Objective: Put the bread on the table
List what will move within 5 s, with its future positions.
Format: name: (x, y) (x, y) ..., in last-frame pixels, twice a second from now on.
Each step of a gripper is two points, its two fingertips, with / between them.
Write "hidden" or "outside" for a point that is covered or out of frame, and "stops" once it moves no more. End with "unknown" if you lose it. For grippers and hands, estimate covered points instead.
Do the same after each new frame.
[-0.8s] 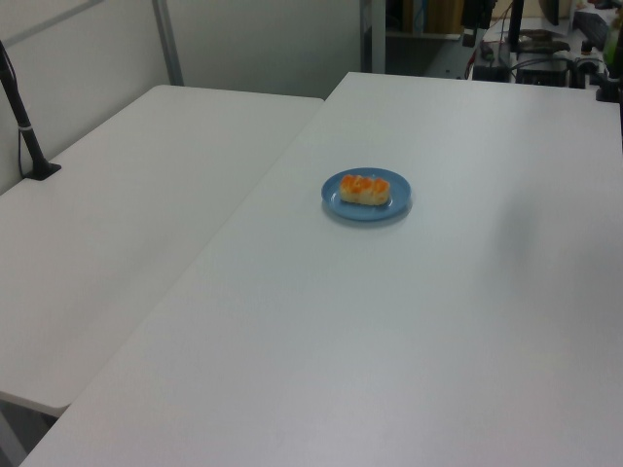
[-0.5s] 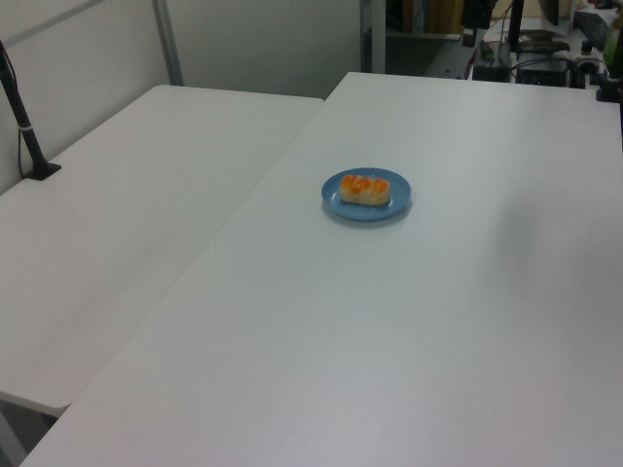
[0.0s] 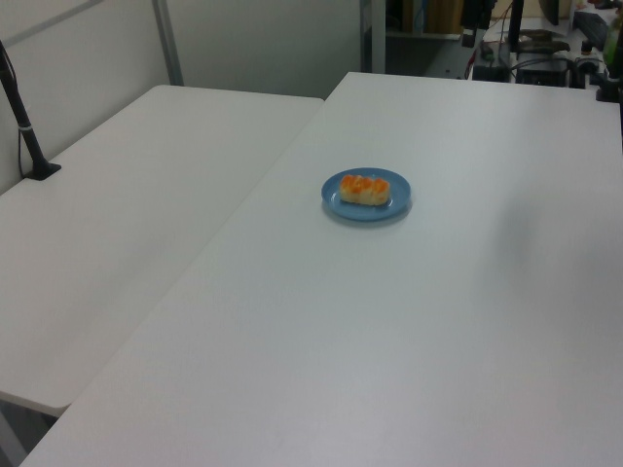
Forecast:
orange-topped bread: (365, 190) (365, 190) (365, 190) (365, 190) (365, 190) (365, 190) (365, 190) (361, 191) (357, 177) (427, 151) (478, 163)
gripper: (482, 30)/(468, 47) (482, 32)/(468, 50) (480, 42)/(467, 60) (478, 58)/(465, 77) (434, 102)/(421, 121) (394, 154)/(376, 173) (384, 175)/(366, 194) (380, 189)/(370, 203) (372, 180)/(368, 185) (433, 134)/(432, 137) (504, 151)/(503, 154)

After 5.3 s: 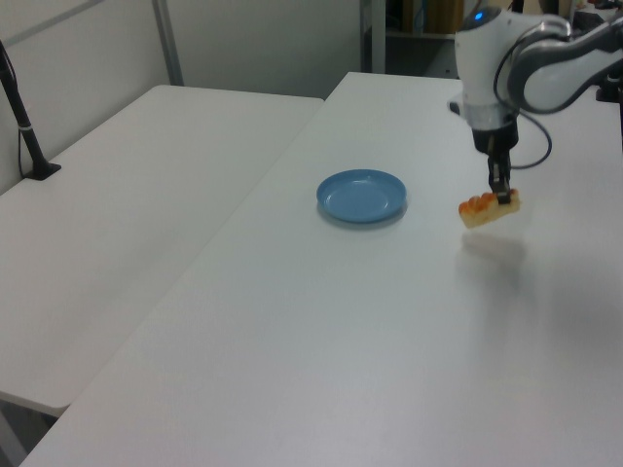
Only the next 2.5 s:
orange-topped bread: (490, 208) (481, 227) stops
gripper: (504, 202)/(504, 205) (497, 223)/(496, 228) (505, 200)/(500, 224) (486, 112)/(472, 137) (488, 39)/(467, 57) (481, 30)/(468, 48)

